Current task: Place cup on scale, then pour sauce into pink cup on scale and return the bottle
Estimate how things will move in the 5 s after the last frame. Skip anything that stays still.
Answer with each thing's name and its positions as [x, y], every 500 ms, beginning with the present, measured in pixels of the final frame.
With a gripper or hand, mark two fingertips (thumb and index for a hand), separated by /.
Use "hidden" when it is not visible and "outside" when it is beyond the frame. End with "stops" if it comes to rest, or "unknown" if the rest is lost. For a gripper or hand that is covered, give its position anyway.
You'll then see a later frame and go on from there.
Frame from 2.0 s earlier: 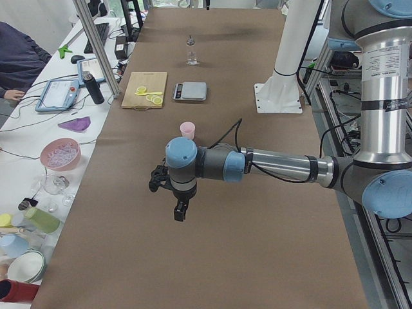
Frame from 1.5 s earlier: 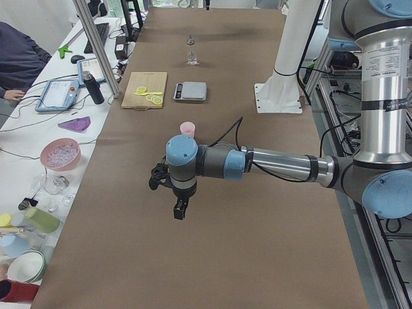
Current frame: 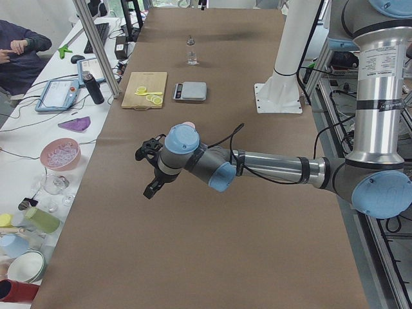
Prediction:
pink cup: [187, 131] hidden hidden hidden [187, 131] [187, 131] [187, 131] [188, 123] [189, 105] [191, 87] [192, 79]
robot's left gripper: [150, 195]/[166, 179] [147, 184]/[164, 168] [167, 162]/[176, 145] [180, 150]/[184, 132] [186, 142]/[187, 128] [186, 139]/[187, 130] [187, 136]/[187, 133] [187, 131]/[187, 131] [184, 107]/[184, 106] [192, 84]/[192, 84] [192, 80]/[192, 80]
robot's right gripper: [203, 14]/[201, 9] [202, 14]/[200, 9] [201, 16]/[200, 12] [200, 20]/[200, 16] [200, 24]/[201, 19] stops

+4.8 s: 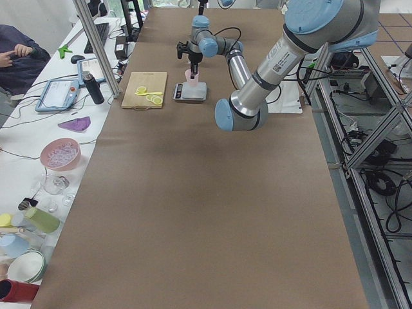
hand on the left: [10, 53]/[15, 52] [10, 54]/[15, 52] [11, 56]/[17, 54] [13, 60]/[19, 58] [15, 67]/[21, 66] [18, 87]/[22, 89] [19, 96]/[22, 99] stops
hand on the right: [15, 49]/[17, 55] [15, 49]/[17, 55] [16, 48]/[18, 53] [19, 46]/[19, 51] [19, 43]/[18, 46] [9, 32]/[7, 30] [4, 26]/[1, 23] stops
robot's left gripper: [192, 80]/[192, 79] [192, 82]/[192, 82] [191, 83]/[191, 83] [191, 84]/[191, 83] [191, 84]/[191, 76] [181, 90]/[184, 79] [156, 123]/[167, 112] [138, 169]/[154, 157] [141, 190]/[157, 176] stops
robot's right gripper: [200, 24]/[200, 19] [200, 24]/[200, 19] [200, 24]/[200, 19] [200, 24]/[200, 19] [200, 24]/[200, 19] [198, 26]/[198, 21] [200, 34]/[198, 29] [204, 46]/[202, 39] [203, 51]/[202, 44] [202, 57]/[200, 51] [198, 63]/[195, 57]

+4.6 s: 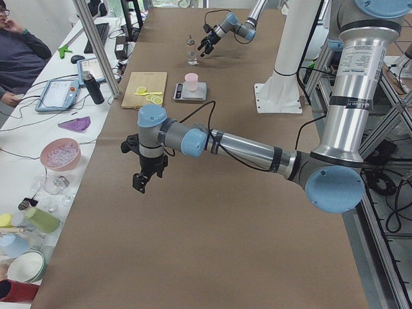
clear glass sauce bottle: [191, 52] [191, 52] [191, 52] [191, 52] [191, 51] [191, 51] [191, 51] [191, 50] [189, 48] [187, 46] [185, 43]
robot's left gripper: [143, 192]/[159, 178] [143, 192]/[159, 178] [143, 191]/[159, 177] [143, 191]/[159, 177] [143, 191]/[159, 177] [143, 191]/[159, 177] [142, 191]/[159, 177] [143, 192]/[160, 178] [153, 203]/[167, 186] [168, 226]/[180, 205] [175, 231]/[186, 209]
robot's right gripper: [201, 59]/[199, 53] [197, 63]/[194, 57] [194, 61]/[191, 55] [194, 61]/[191, 55] [193, 62]/[190, 56] [192, 63]/[189, 58] [191, 63]/[189, 58] [191, 62]/[189, 57] [189, 60]/[187, 56] [186, 57]/[185, 52] [184, 56]/[183, 50]

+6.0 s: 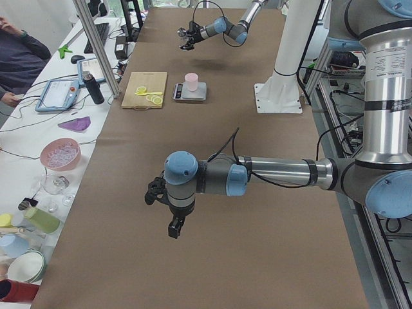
clear glass sauce bottle: [184, 38] [187, 42] [189, 47] [192, 51] [192, 51] stops
robot's left gripper: [177, 234]/[187, 211] [181, 237]/[191, 214] [183, 240]/[192, 217] [184, 243]/[193, 219] [185, 246]/[194, 222] [189, 249]/[197, 225] [191, 250]/[198, 226] [191, 250]/[199, 226] stops
robot's right gripper: [182, 51]/[182, 43] [183, 55]/[183, 46] [186, 58]/[186, 49] [189, 60]/[190, 50] [191, 59]/[191, 49] [192, 57]/[192, 47] [193, 56]/[193, 46] stops

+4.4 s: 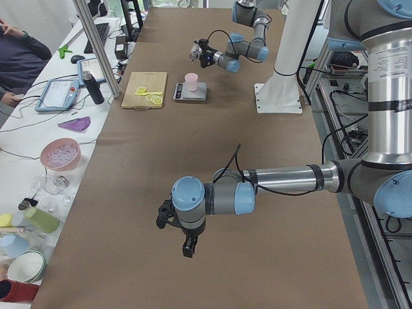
clear glass sauce bottle: [195, 52] [195, 53] [195, 53] [194, 53] [194, 53] [194, 53] [194, 53] [194, 52] [193, 51] [192, 47] [189, 42]
hand on the left: [19, 97]/[22, 100] [19, 97]/[22, 100] [19, 97]/[22, 100] [20, 91]/[23, 95] [26, 73]/[29, 76] [29, 59]/[32, 62] [30, 49]/[34, 52] [30, 47]/[34, 50] [30, 47]/[34, 51] [31, 46]/[35, 50] [31, 45]/[35, 47]
hand on the right: [3, 26]/[0, 21] [4, 28]/[0, 23] [5, 29]/[0, 25] [7, 31]/[1, 26] [12, 35]/[7, 29] [17, 35]/[14, 27] [21, 33]/[22, 23] [22, 34]/[24, 23] [22, 35]/[24, 24] [19, 33]/[20, 24] [16, 31]/[15, 24]

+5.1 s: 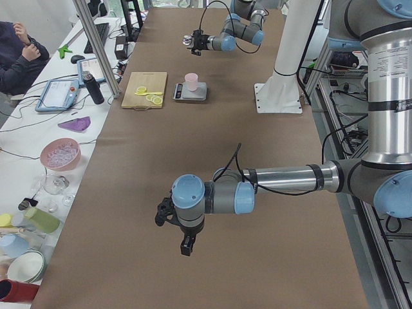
hand on the left: [31, 44]/[35, 47] [48, 48]/[53, 51] [64, 52]/[69, 54] [63, 52]/[68, 54] [63, 52]/[68, 54] [62, 52]/[67, 54] [62, 52]/[67, 54] [63, 50]/[68, 53] stops
robot's left gripper: [189, 250]/[197, 226] [189, 243]/[197, 219] [189, 242]/[197, 218] [188, 241]/[197, 217] stops

